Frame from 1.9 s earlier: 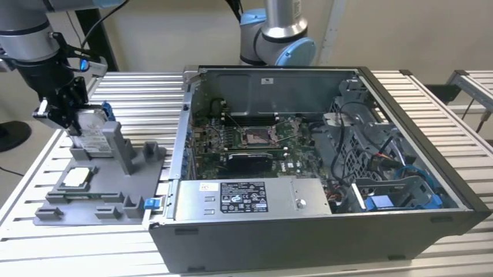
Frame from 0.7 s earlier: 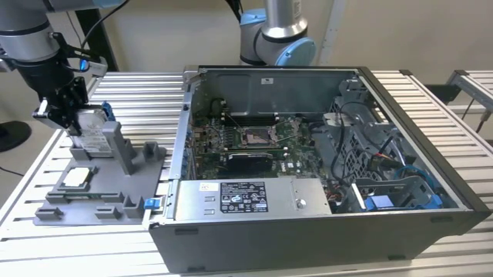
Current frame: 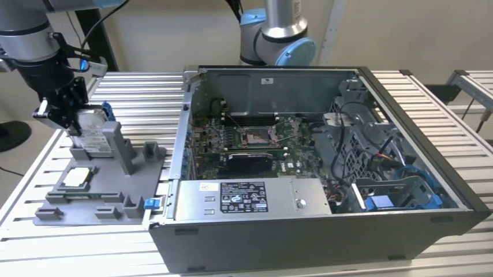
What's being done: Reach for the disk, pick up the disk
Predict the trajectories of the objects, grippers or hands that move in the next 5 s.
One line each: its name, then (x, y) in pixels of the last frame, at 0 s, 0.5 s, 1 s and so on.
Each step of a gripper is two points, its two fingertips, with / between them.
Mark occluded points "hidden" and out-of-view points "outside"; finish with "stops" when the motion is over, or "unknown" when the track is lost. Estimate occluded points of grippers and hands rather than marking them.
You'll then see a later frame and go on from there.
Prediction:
hard disk in blue caddy: (97, 131) (97, 131) (97, 130) (95, 127) (93, 124) (92, 121) (90, 118) (88, 115) (86, 112) (84, 108) (83, 105)
gripper: (90, 132)/(90, 132) (90, 132)/(90, 132) (90, 131)/(90, 131) (88, 129)/(88, 129) (87, 127)/(87, 127) (85, 124)/(85, 124) (83, 121)/(83, 121) (81, 117)/(81, 117) (79, 114)/(79, 114) (77, 111)/(77, 111) (75, 108)/(75, 108)

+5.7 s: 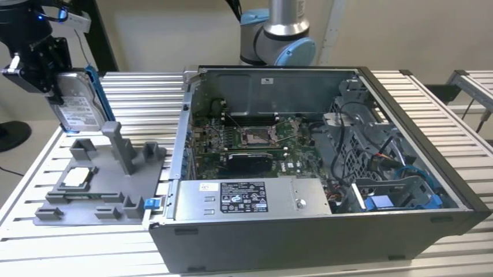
hard disk in blue caddy: (80, 101) (78, 97) (75, 93) (74, 89) (71, 85) (69, 82) (67, 78) (65, 73) (62, 69) (60, 64) (57, 60)
gripper: (72, 103)/(72, 103) (70, 100)/(70, 100) (68, 97)/(68, 97) (66, 93)/(66, 93) (63, 88)/(63, 88) (60, 84)/(60, 84) (58, 80)/(58, 80) (55, 76)/(55, 76) (52, 71)/(52, 71) (49, 67)/(49, 67) (46, 62)/(46, 62)

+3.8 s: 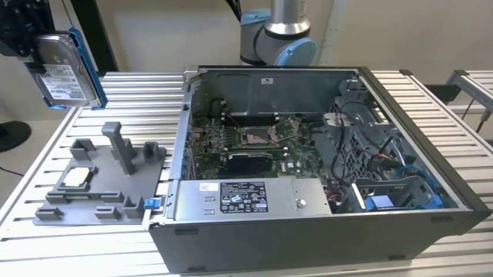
hard disk in blue caddy: (63, 71) (61, 66) (58, 62) (56, 57) (53, 53) (51, 48) (47, 43) (45, 38) (42, 32) (38, 27) (36, 22)
gripper: (53, 73)/(53, 73) (50, 68)/(50, 68) (47, 64)/(47, 64) (45, 60)/(45, 60) (42, 55)/(42, 55) (38, 49)/(38, 49) (35, 43)/(35, 43) (30, 37)/(30, 37) (26, 31)/(26, 31) (23, 25)/(23, 25) (19, 19)/(19, 19)

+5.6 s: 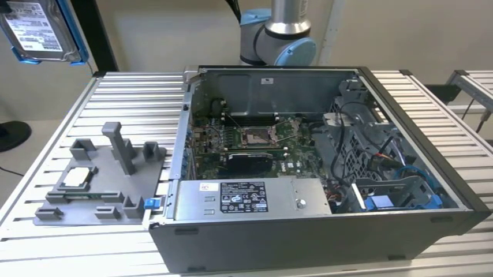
hard disk in blue caddy: (32, 16) (29, 11) (26, 6) (24, 2) (21, 1) (17, 0) (14, 0) (12, 0) (17, 0) (26, 0) (45, 0)
gripper: (15, 12)/(15, 12) (11, 6)/(11, 6) outside outside outside outside outside outside outside outside outside

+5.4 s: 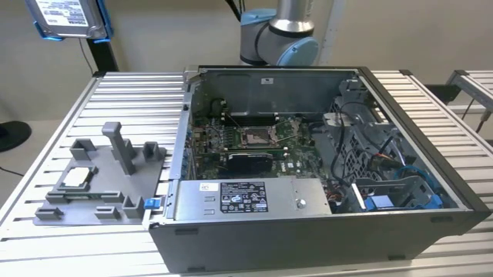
hard disk in blue caddy: (61, 0) (80, 0) (99, 0) (113, 1) (127, 2) (144, 4) (160, 7) (175, 10) (189, 13) (203, 15) (218, 18)
gripper: outside outside outside outside outside outside outside outside (196, 2)/(196, 2) (211, 4)/(211, 4) (225, 6)/(225, 6)

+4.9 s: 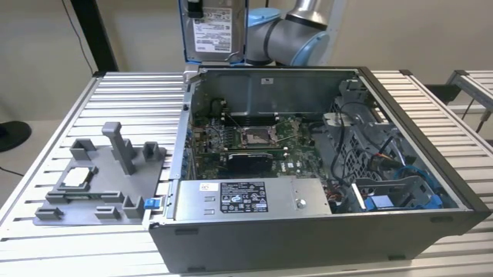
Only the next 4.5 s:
hard disk in blue caddy: (215, 18) (230, 20) (244, 22) (257, 24) (270, 25) (283, 27) (296, 28) (309, 29) (321, 29) (328, 29)
gripper: (222, 5)/(222, 5) (236, 7)/(236, 7) (249, 8)/(249, 8) (261, 9)/(261, 9) (274, 10)/(274, 10) (285, 11)/(285, 11) (297, 12)/(297, 12) (308, 12)/(308, 12) (319, 11)/(319, 11) (330, 11)/(330, 11)

